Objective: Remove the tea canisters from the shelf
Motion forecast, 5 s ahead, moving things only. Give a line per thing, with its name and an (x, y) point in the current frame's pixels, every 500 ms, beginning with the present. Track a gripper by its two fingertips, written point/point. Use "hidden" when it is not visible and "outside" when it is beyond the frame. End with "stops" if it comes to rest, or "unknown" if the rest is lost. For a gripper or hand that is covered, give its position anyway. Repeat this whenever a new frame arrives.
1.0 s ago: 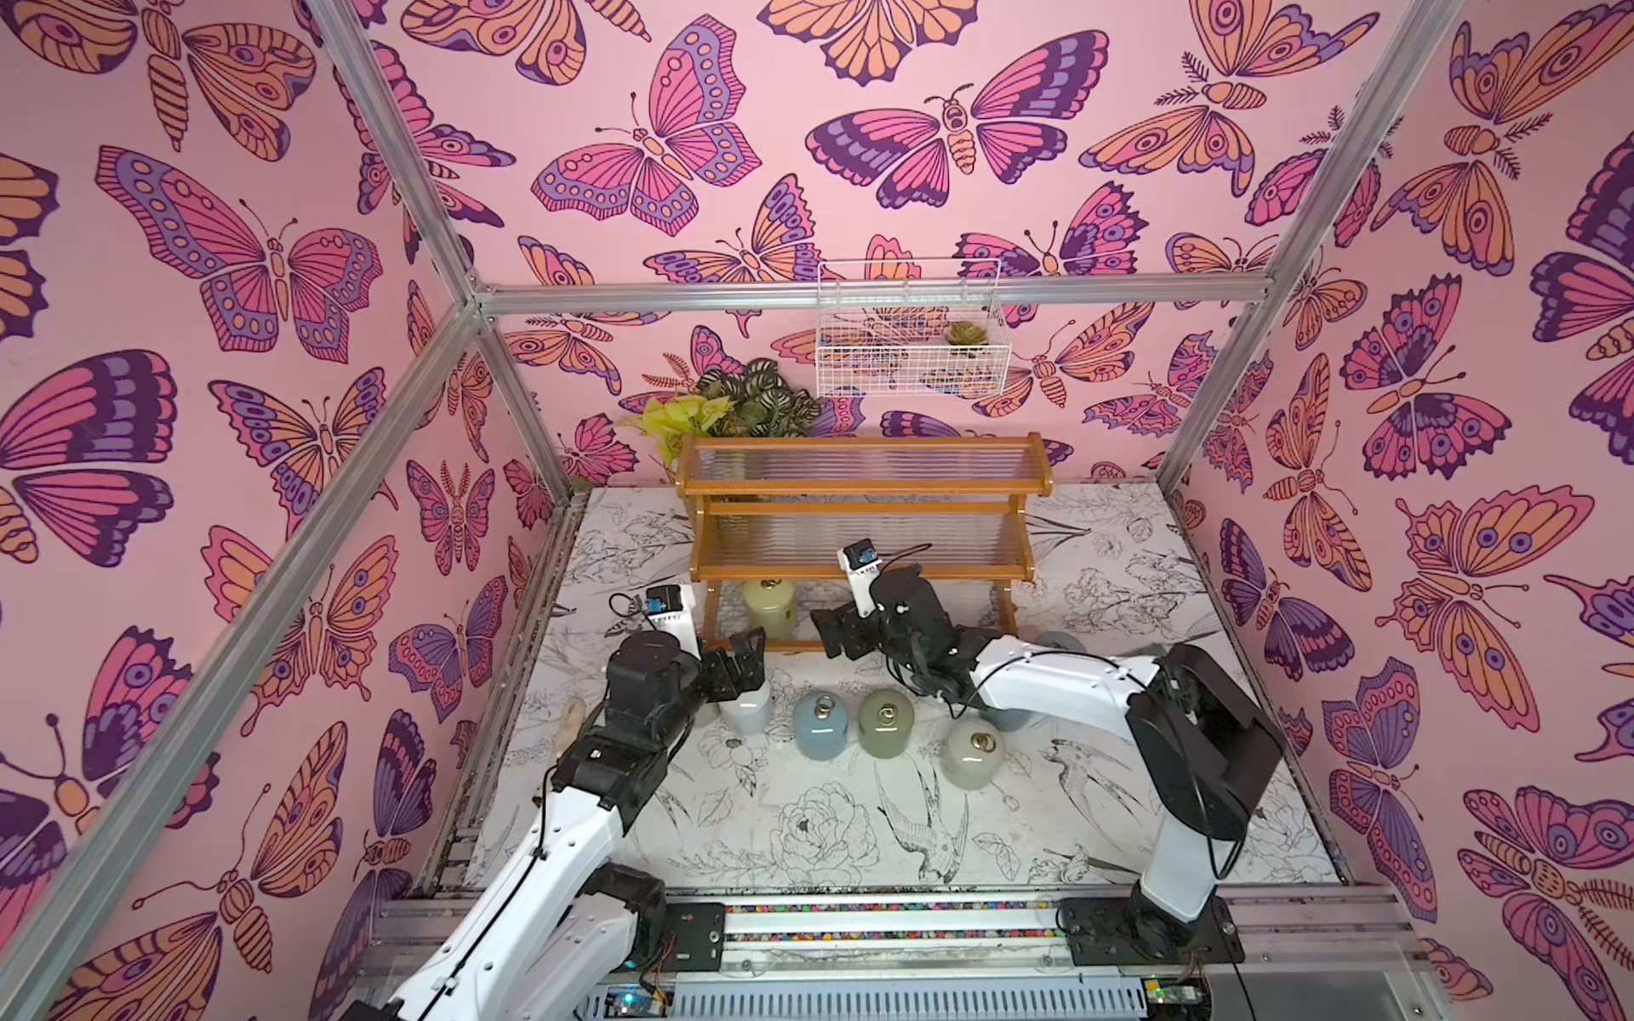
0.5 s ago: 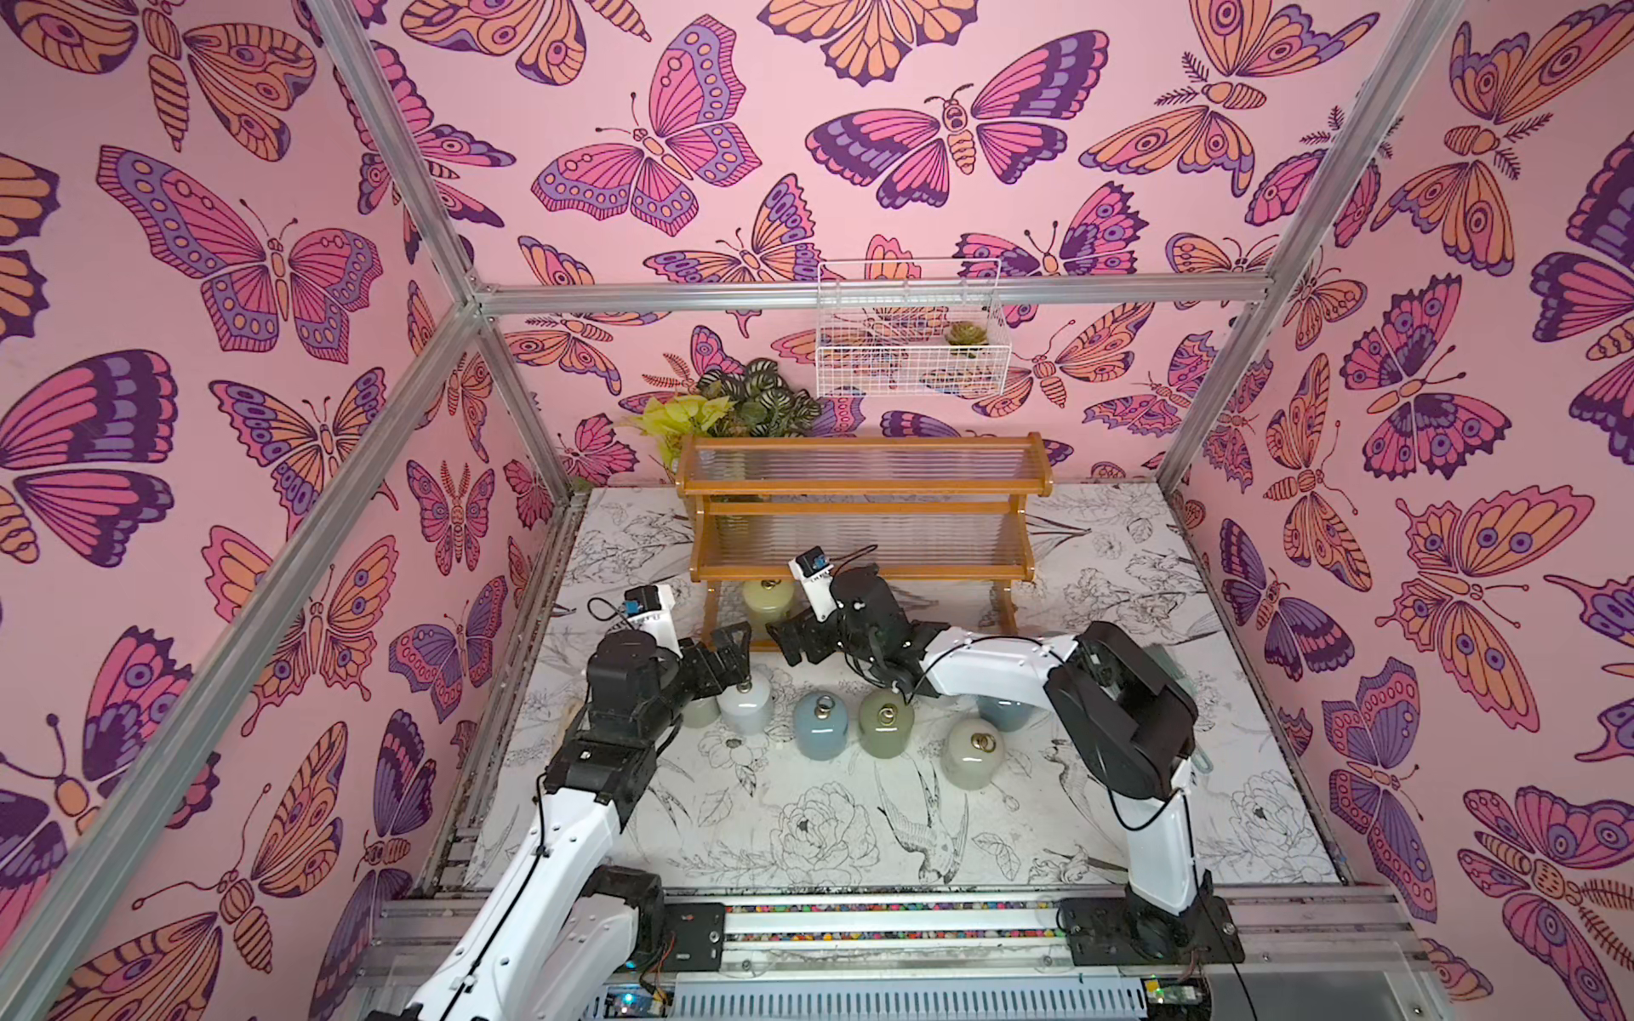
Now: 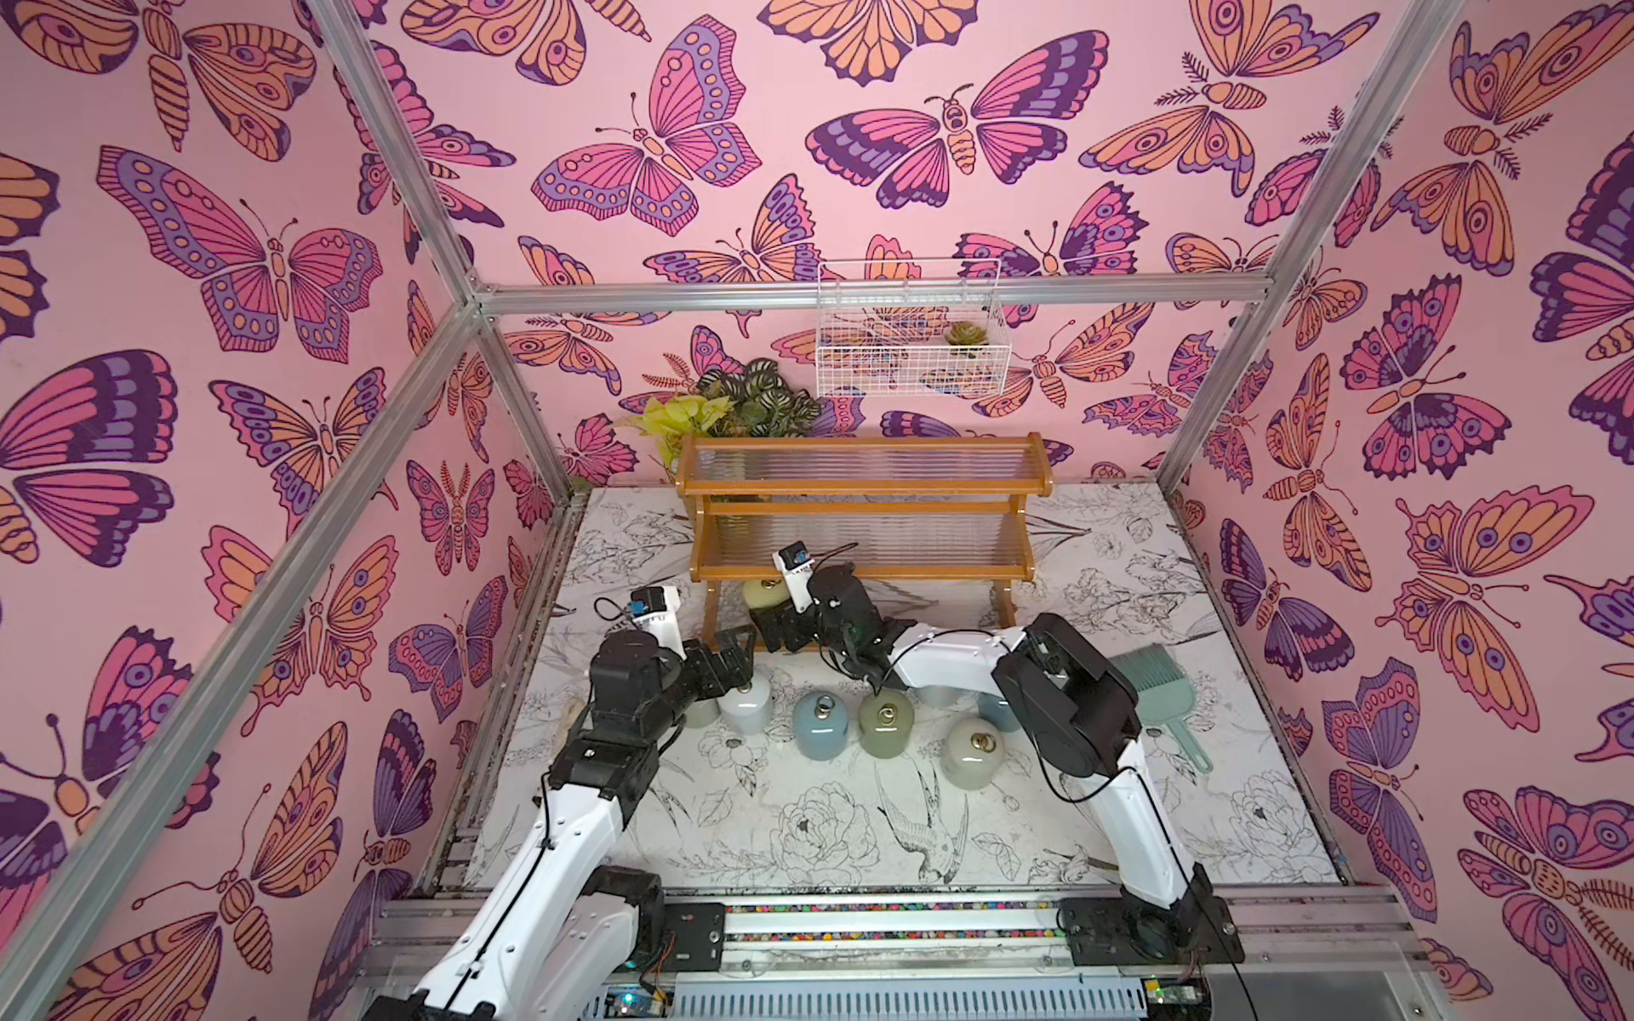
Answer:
yellow-green tea canister: (766, 605) (761, 607) (761, 607) (774, 613) (779, 614) (785, 615) (783, 603) (784, 603) (792, 620) (792, 630) (817, 648)
robot's right gripper: (750, 612)/(798, 585) (737, 602)/(781, 576) (739, 601)/(780, 577) (754, 612)/(794, 585) (763, 621)/(802, 594) (763, 621)/(802, 592) (759, 606)/(799, 573) (764, 613)/(802, 580) (768, 628)/(805, 595) (765, 640)/(799, 605) (792, 661)/(827, 626)

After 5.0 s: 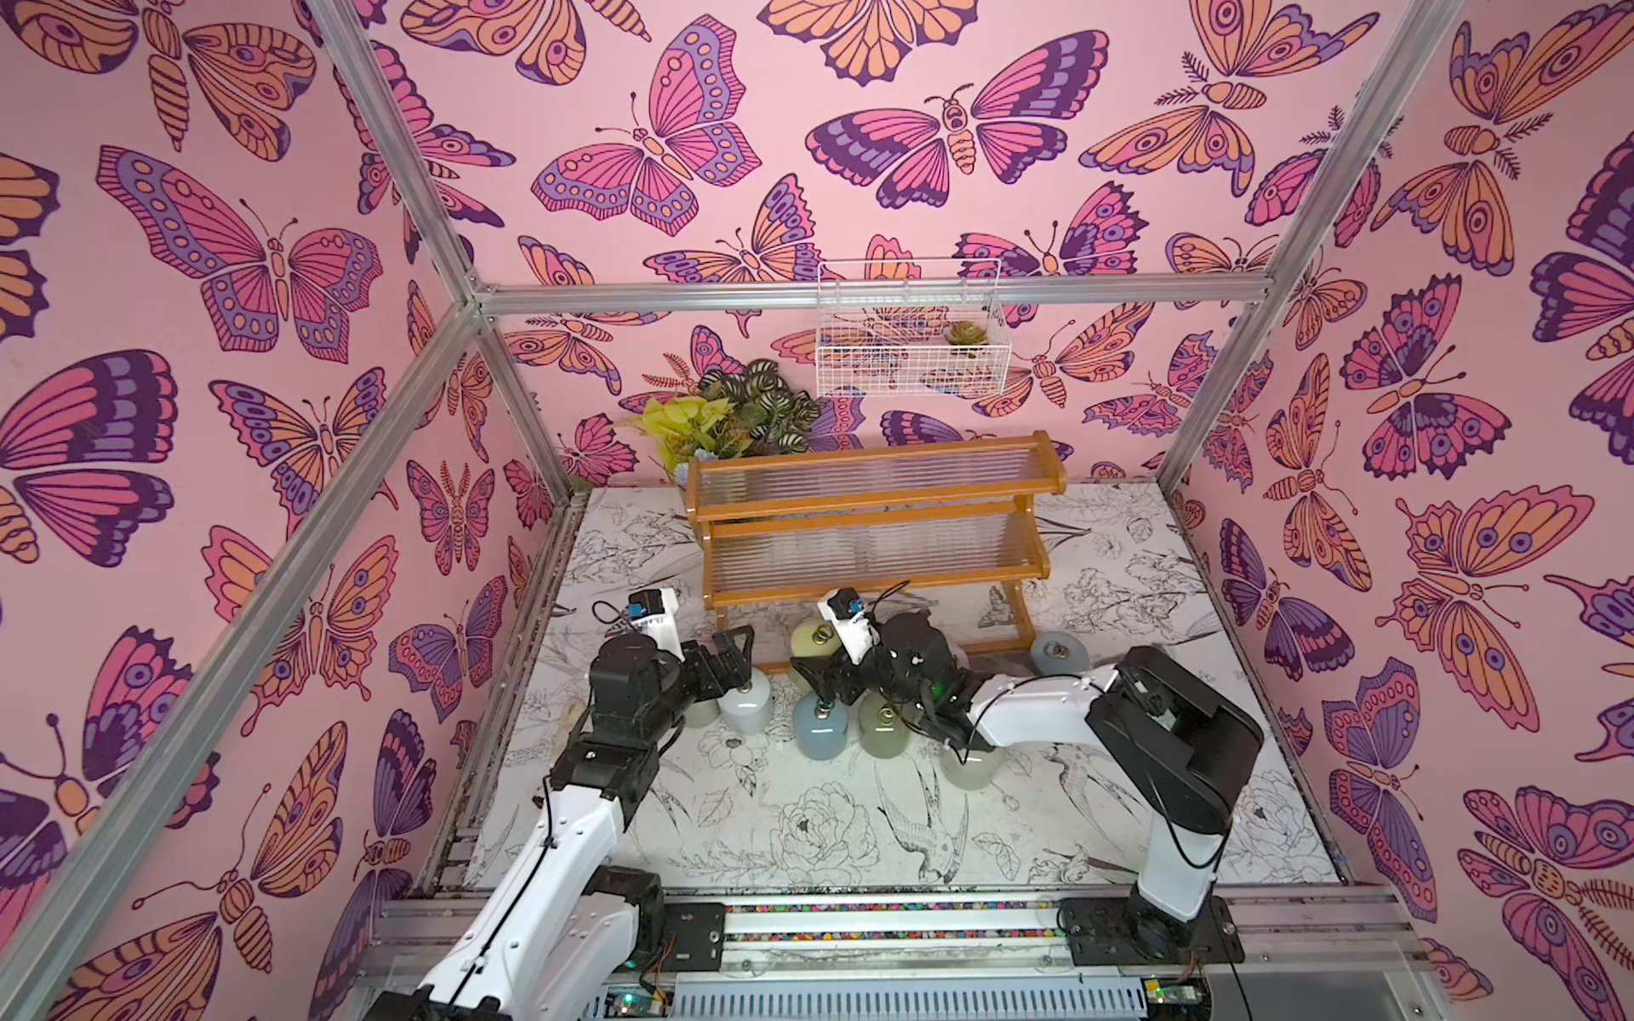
yellow-green tea canister: (817, 648) (843, 665) (861, 676) (864, 672) stops
robot's left gripper: (696, 644)/(750, 630) (696, 643)/(750, 629) (696, 643)/(749, 629) (695, 644)/(749, 630) (695, 646)/(749, 631) (688, 649)/(743, 632) (621, 668)/(685, 633) (552, 695)/(616, 650) (563, 682)/(625, 645) (590, 659)/(651, 635) (623, 629)/(686, 618)
robot's right gripper: (792, 661)/(827, 626) (819, 677)/(856, 642) (835, 687)/(874, 656) (840, 677)/(882, 648) (835, 670)/(882, 639) (841, 639)/(895, 607) (988, 580)/(1062, 577) (1150, 595)/(1224, 622) (1096, 603)/(1163, 616) (1080, 609)/(1142, 620) (1074, 607)/(1136, 615)

